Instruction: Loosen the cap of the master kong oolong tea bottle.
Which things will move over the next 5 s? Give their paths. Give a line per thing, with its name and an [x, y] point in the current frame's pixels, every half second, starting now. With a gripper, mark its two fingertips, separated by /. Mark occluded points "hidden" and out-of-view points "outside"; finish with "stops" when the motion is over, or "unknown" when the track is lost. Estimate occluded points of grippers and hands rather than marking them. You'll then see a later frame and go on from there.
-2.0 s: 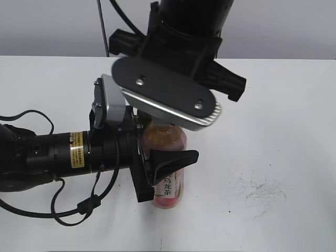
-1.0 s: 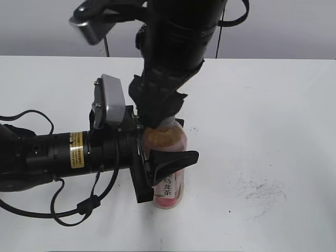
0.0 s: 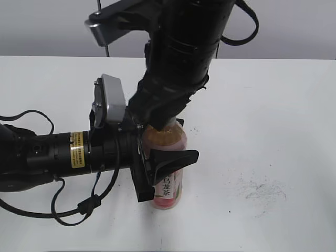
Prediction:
robot's right gripper: [160, 124]/[170, 111] [164, 132]/[149, 118] [153, 132]/[146, 130] [152, 126]/[139, 100] [148, 116]/[166, 92] [156, 107]/[181, 85] [147, 116]/[176, 98] [148, 119]/[174, 102] [151, 121]/[171, 107] [157, 122]/[163, 107] [165, 125]/[152, 110]

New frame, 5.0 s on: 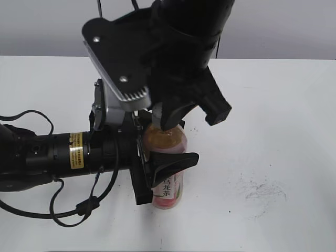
robot's right gripper: [165, 125]/[152, 110] [168, 119]/[147, 119] [168, 124]/[141, 116] [150, 141]/[152, 107] [156, 122]/[182, 99] [157, 121]/[171, 109] [160, 125]/[161, 108] [157, 131]/[147, 115] [155, 138]/[145, 110] [149, 120]/[155, 91] [146, 122]/[163, 98]

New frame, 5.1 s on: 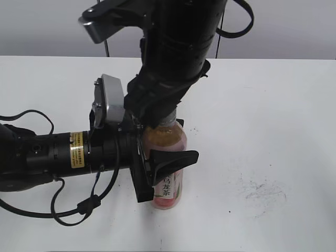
robot's right gripper: [153, 123]/[171, 100] [144, 115]/[166, 95] [144, 110]/[167, 90] [151, 119]/[173, 99] [151, 119]/[173, 99] [151, 118]/[171, 102] [153, 123]/[173, 107] [158, 122]/[171, 111] [165, 124]/[165, 108] [170, 126]/[153, 114] [169, 116]/[148, 118]

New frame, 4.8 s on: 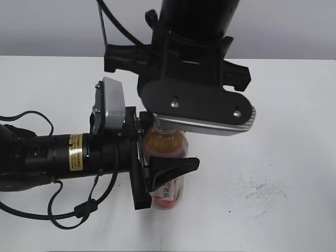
white bottle cap: hidden hidden hidden [252, 151] [241, 172] [240, 181] stops
robot's left gripper: [191, 134]/[198, 159] [190, 132]/[198, 155] [189, 132]/[198, 155] [189, 132]/[198, 155] [189, 131]/[198, 154] [189, 131]/[198, 154] [189, 131]/[198, 155] [187, 127]/[199, 156] [184, 108]/[198, 137] [183, 76]/[199, 107] [167, 29]/[187, 64]
robot's right gripper: [170, 121]/[149, 119] [167, 108]/[147, 111] [192, 88]/[173, 83] [258, 144]/[243, 135] [246, 181]/[235, 171] [247, 189]/[236, 168] [234, 164]/[229, 141] [227, 151]/[225, 128] [225, 134]/[226, 112] [226, 123]/[229, 101] [246, 94]/[258, 71]

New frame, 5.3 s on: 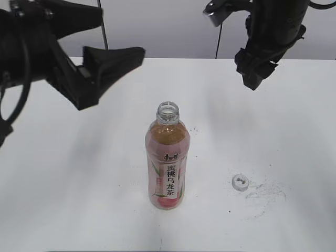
robot's left gripper: [111, 18]/[139, 47] outside/[3, 82] outside stops
robot's right gripper: [253, 88]/[270, 65] [263, 81]/[285, 58] [333, 190]/outside outside stops

